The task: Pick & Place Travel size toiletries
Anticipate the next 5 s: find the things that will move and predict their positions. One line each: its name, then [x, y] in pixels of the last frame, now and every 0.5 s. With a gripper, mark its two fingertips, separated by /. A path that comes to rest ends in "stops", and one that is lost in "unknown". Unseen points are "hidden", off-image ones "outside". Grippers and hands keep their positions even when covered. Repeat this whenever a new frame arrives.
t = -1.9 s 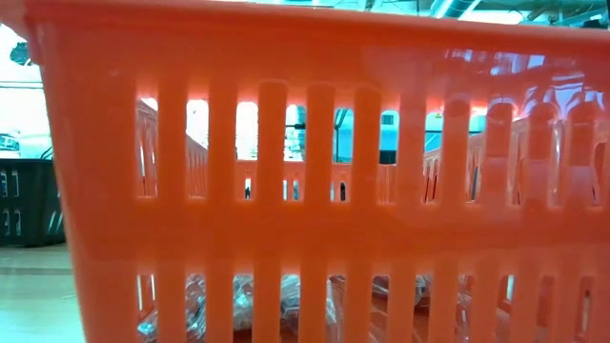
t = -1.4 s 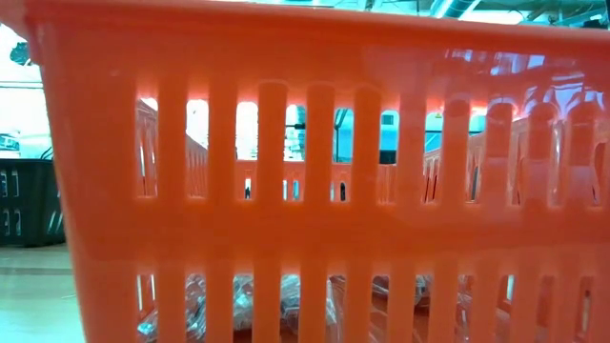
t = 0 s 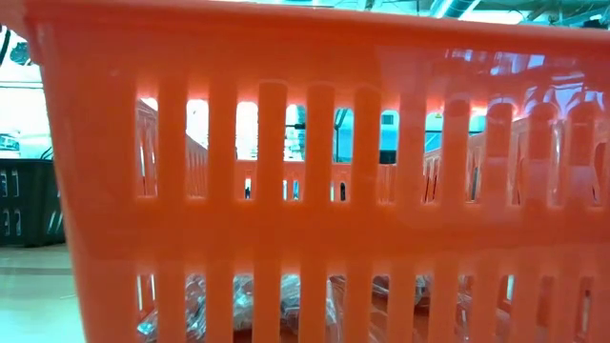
clear labeled vanity pack: hidden hidden hidden hidden hidden hidden hidden hidden [31, 116] [30, 136] [32, 158]

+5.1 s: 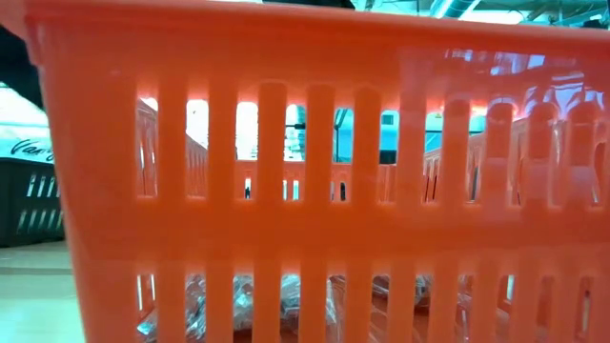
left gripper: [55, 120]/[76, 105] outside outside outside outside outside outside outside outside [205, 151]/[233, 150] [194, 188]/[228, 187]

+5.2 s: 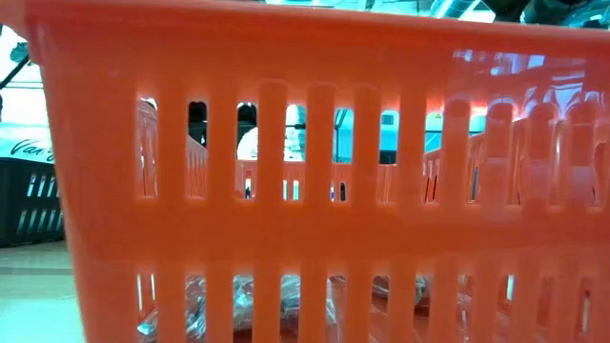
left gripper: [191, 198]/[231, 198] [203, 203]/[240, 203] [215, 207]/[250, 207] [220, 204]/[252, 204] [235, 173]/[259, 175] [231, 131]/[251, 134] [218, 145]/[242, 146] [238, 177]/[265, 177] outside outside [257, 151]/[271, 151]

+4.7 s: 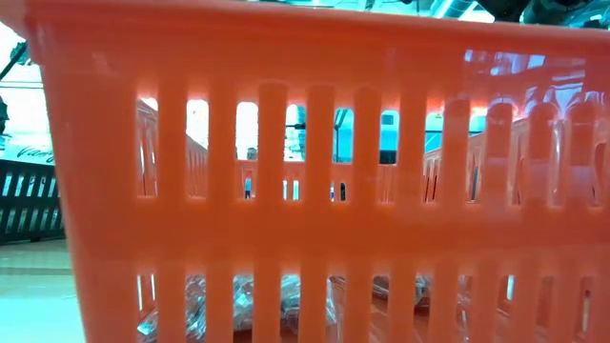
left gripper: outside [258, 152]/[271, 152] [255, 167]/[273, 167] [249, 189]/[271, 189] [246, 204]/[271, 204] [257, 206]/[279, 206] [276, 207]/[295, 207] [296, 205]/[314, 205] [299, 203]/[317, 203] [290, 210]/[309, 210] [292, 206]/[311, 206]

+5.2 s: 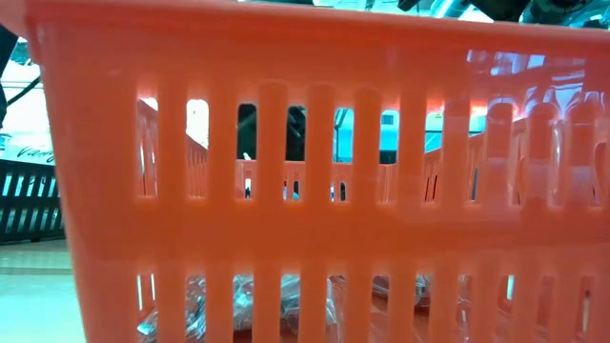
clear labeled toiletry bag: hidden hidden hidden hidden hidden hidden hidden hidden hidden [118, 105] [50, 114]
left gripper: [294, 200]/[311, 200] [290, 210]/[309, 210] [288, 210]/[307, 210] [295, 203]/[314, 203] [294, 210]/[313, 210] [297, 210]/[313, 210] [297, 210]/[309, 210] outside outside outside [15, 95]/[30, 90]

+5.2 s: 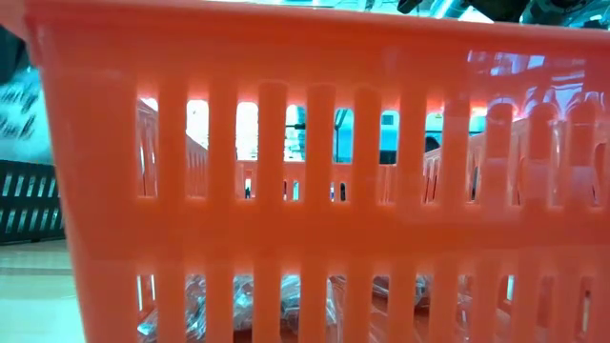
clear labeled toiletry bag: [23, 118] [23, 161] stops
left gripper: [15, 95]/[30, 90] [0, 144]/[58, 134] [0, 139]/[55, 135] outside outside outside [253, 180]/[281, 179] [257, 206]/[293, 206] [272, 207]/[292, 207] [240, 206]/[262, 206] [236, 208]/[255, 208]

